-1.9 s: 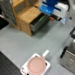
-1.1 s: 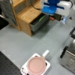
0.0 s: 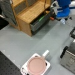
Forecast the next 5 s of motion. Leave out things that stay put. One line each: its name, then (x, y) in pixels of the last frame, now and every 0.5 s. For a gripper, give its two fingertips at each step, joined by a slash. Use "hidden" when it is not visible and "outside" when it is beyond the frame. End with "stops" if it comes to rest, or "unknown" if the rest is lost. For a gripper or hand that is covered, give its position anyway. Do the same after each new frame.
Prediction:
glass oven door with black frame: (74, 36) (74, 36) (74, 36) (74, 36) (73, 36) (72, 36) (69, 36) (67, 36) (66, 36) (64, 37) (64, 37)
gripper: (67, 19)/outside (73, 22)/outside outside outside outside outside (70, 28)/outside (66, 27)/(74, 25) (64, 28)/(72, 26) (62, 29)/(70, 27) (58, 28)/(67, 28)

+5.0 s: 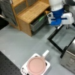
gripper: (58, 28)/(67, 28) (59, 26)/(68, 27) (62, 26)/(72, 26) (65, 28)/(74, 27) (68, 32)/outside (68, 33)/outside (68, 33)/outside (68, 34)/outside (70, 37)/outside (72, 40)/outside outside

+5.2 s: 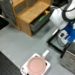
silver oven tray: hidden hidden hidden hidden hidden (74, 42) (73, 41) (71, 40) (70, 39) stops
gripper: outside outside outside outside outside (74, 38)/outside (72, 37)/(73, 35) (69, 35)/(70, 34) (68, 34)/(69, 33) (66, 36)/(71, 31) (65, 37)/(72, 30)

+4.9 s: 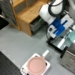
gripper: (65, 37)/(72, 30) (64, 36)/(72, 29) (64, 33)/(72, 27) (65, 32)/(74, 28) (66, 33)/outside (67, 32)/outside (67, 32)/outside (66, 32)/outside (66, 32)/outside (63, 33)/(72, 33) (62, 33)/(72, 33)

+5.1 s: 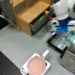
teal bowl: (74, 36) (74, 36) (73, 36) (73, 34) (73, 33) (73, 32) (72, 31) (70, 30) (67, 29) (62, 27) (59, 27)
orange toy carrot: hidden hidden hidden (74, 33) (74, 32) (74, 32) (74, 31) (72, 30) (69, 30) (65, 28) (62, 27)
gripper: (62, 33)/(72, 33) (63, 33)/(73, 33) (65, 33)/(69, 33) (67, 33)/(67, 33) (67, 32)/(67, 32) (67, 32)/(68, 32) (66, 30)/(66, 30) (63, 29)/(63, 29) (59, 29)/(59, 29) (54, 26)/(54, 26) (51, 25)/(51, 25)

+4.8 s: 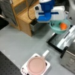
teal bowl: (60, 26) (57, 27) (50, 29) (43, 30) (32, 30) (17, 34) (13, 39) (15, 44) (16, 48) (17, 52) (17, 52)
orange toy carrot: (63, 26) (61, 27) (54, 29) (48, 30) (37, 31) (22, 34) (19, 40) (21, 45) (21, 48) (22, 52) (22, 53)
gripper: (52, 25)/(52, 25) (49, 26)/(49, 26) (44, 27)/(44, 27) (36, 28)/(36, 28) (25, 28)/(26, 28) (11, 31)/(11, 31) (8, 37)/(9, 37) (11, 43)/(11, 43) (12, 47)/(12, 47) (13, 50)/(13, 50) (13, 50)/(13, 51)

